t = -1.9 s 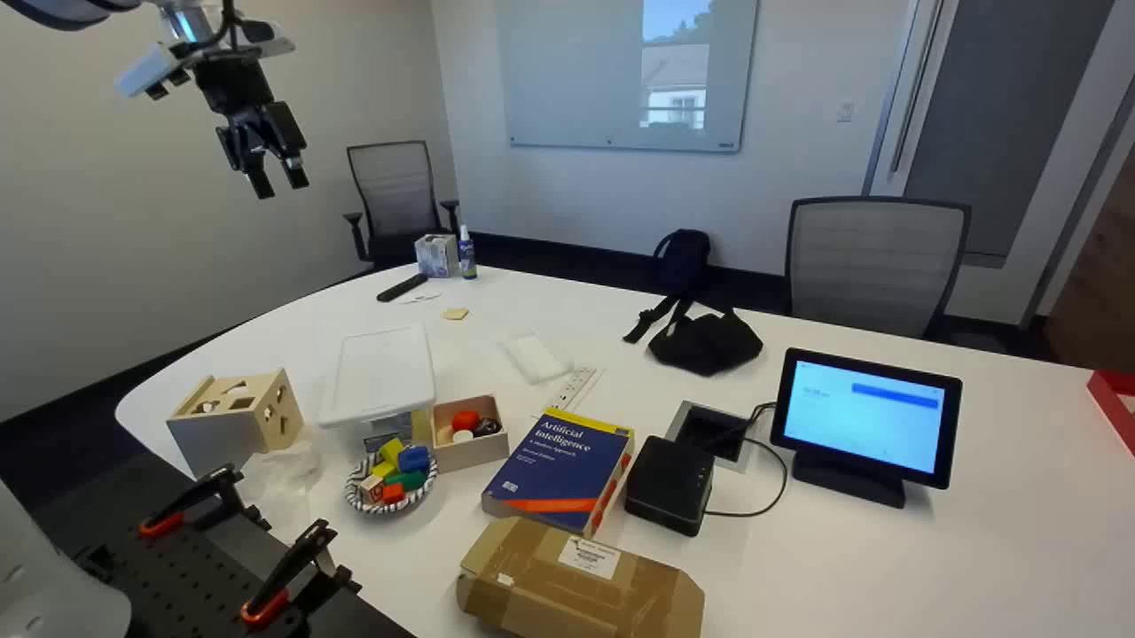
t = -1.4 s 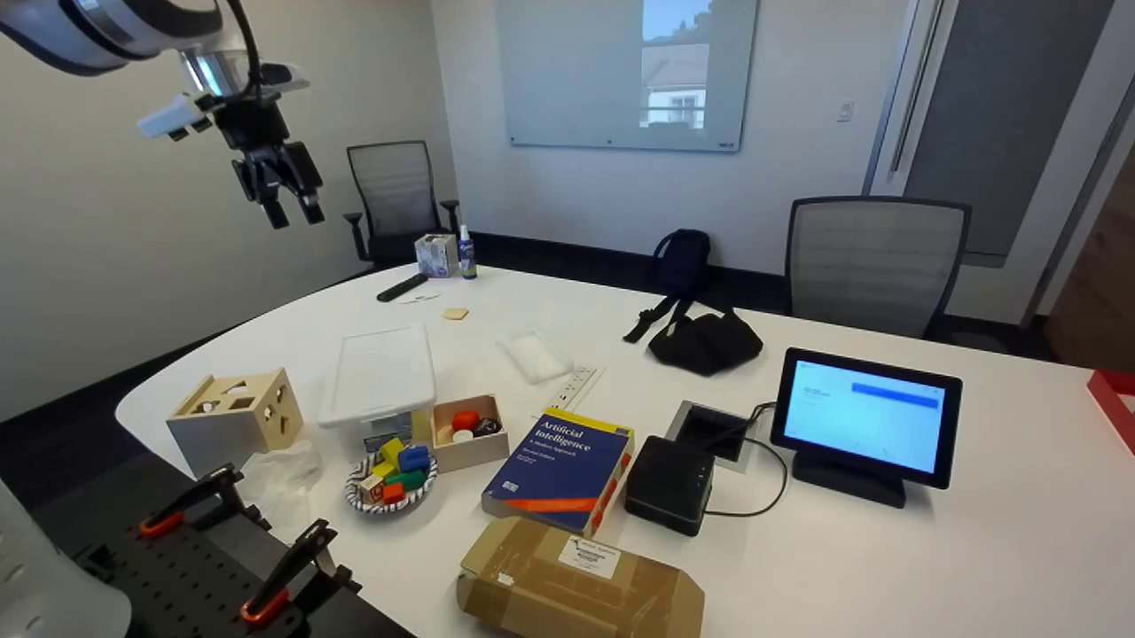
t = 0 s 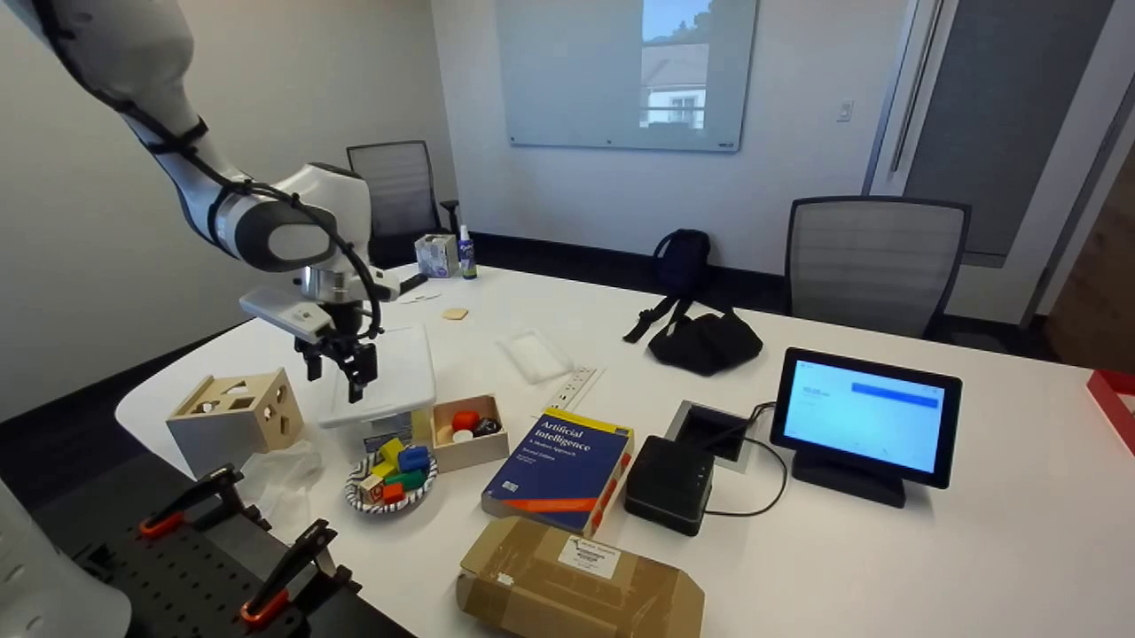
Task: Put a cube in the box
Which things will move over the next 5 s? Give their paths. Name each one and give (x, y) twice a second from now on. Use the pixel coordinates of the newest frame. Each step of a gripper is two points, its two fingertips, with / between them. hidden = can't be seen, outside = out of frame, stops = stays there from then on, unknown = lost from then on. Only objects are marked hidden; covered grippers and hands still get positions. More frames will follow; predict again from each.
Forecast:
gripper: (356, 400)/(318, 380) (361, 433)/(325, 411) (360, 459)/(325, 434) (378, 467)/(343, 444) (386, 473)/(351, 451) (388, 484)/(354, 461) (389, 493)/(357, 469) (392, 498)/(361, 474) (393, 496)/(370, 478) (388, 492)/(375, 483) (387, 488)/(374, 478)

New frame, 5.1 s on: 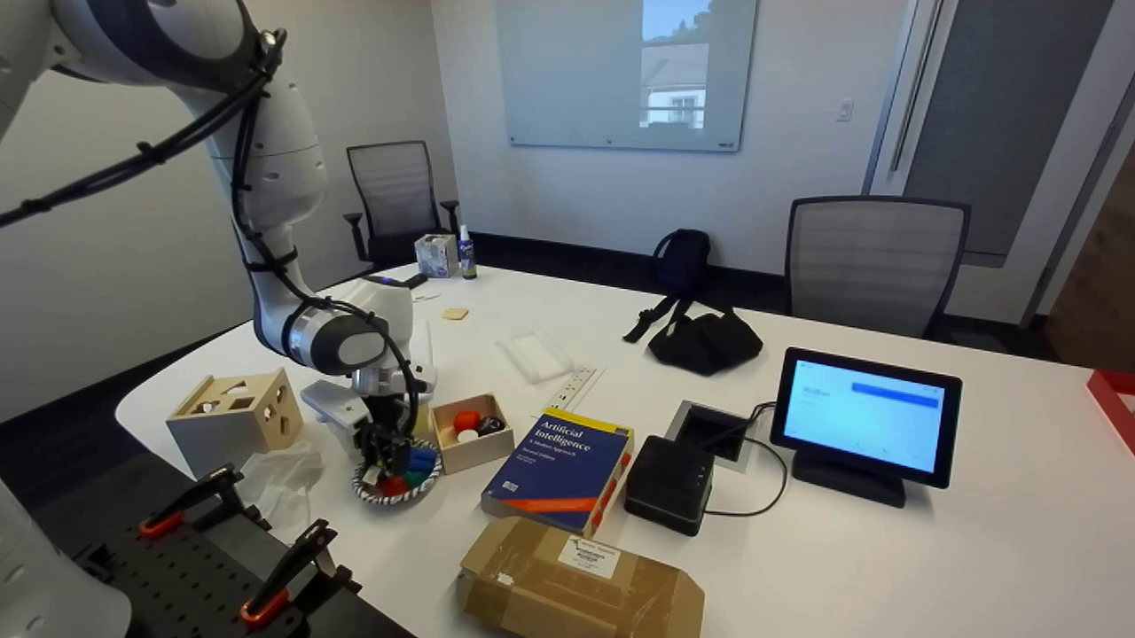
small plain wooden cube: (372, 475) (364, 435) (330, 397) (294, 362) (269, 364) (243, 366) (229, 372) (230, 380) (231, 388) (231, 394) (232, 397)
gripper: (386, 484)/(373, 475) (377, 444)/(363, 434) (340, 413)/(324, 403) (308, 363)/(287, 357) (282, 345)/(259, 338) (255, 366)/(232, 358) (241, 376)/(219, 370) (244, 382)/(224, 378) (246, 391)/(227, 388) (245, 397)/(226, 394) (248, 401)/(229, 399)

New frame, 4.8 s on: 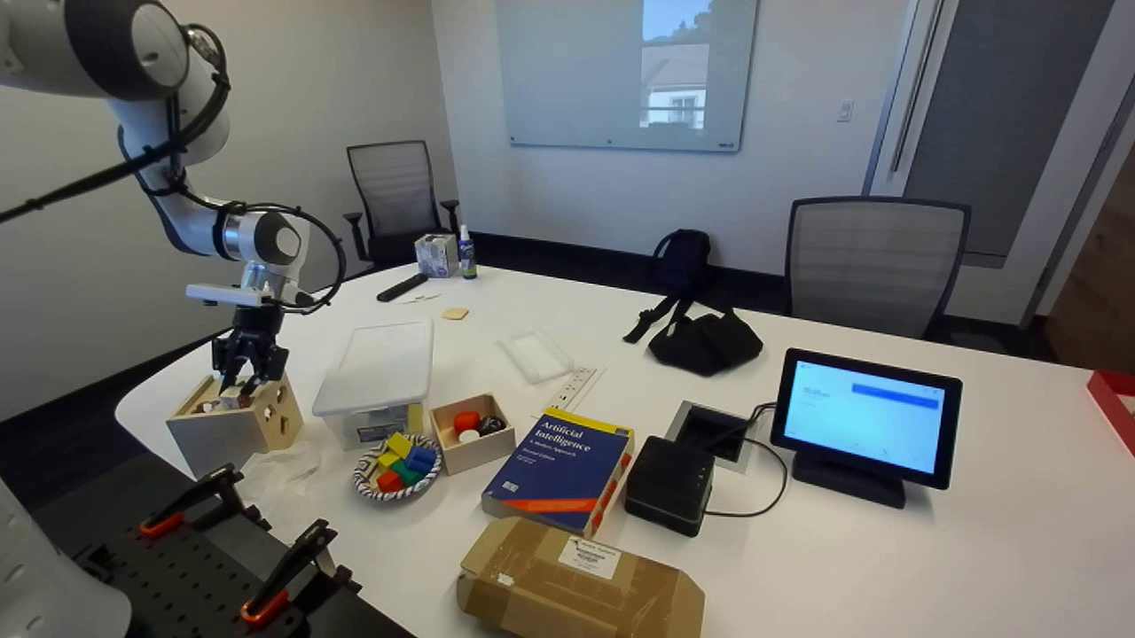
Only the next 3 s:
gripper: (246, 400)/(227, 397) (250, 400)/(231, 398) (251, 401)/(232, 399) (255, 401)/(229, 398) (267, 393)/(224, 388) (275, 356)/(231, 351) (271, 317)/(226, 314)

